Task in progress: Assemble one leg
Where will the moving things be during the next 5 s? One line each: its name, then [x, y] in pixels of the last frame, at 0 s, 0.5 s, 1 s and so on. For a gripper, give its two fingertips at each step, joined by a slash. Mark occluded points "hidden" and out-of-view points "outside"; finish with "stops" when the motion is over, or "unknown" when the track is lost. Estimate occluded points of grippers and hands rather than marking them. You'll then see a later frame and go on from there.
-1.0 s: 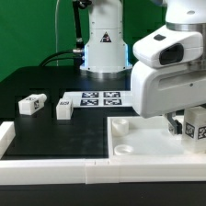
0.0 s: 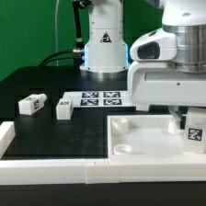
gripper: [187, 128]/outside [192, 126]/outside [191, 124]/outside [185, 126]/outside [181, 137]/outside [185, 141]/outside [190, 138]/[204, 133] [186, 137]/[204, 137] [182, 134]/[198, 138] [182, 133]/[196, 138] [168, 133]/outside

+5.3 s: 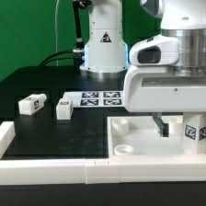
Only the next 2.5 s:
white square tabletop: [158, 142] [158, 142] [158, 142] [155, 141] [154, 139] [143, 134]
white table leg with tags: [195, 132] [195, 132] [195, 132] [193, 132] [190, 132] [176, 130]
gripper: [169, 135]/outside [176, 135]/outside [177, 137]/[204, 125] [185, 133]/[198, 129] [182, 131]/[201, 131] [170, 128]/[186, 134]

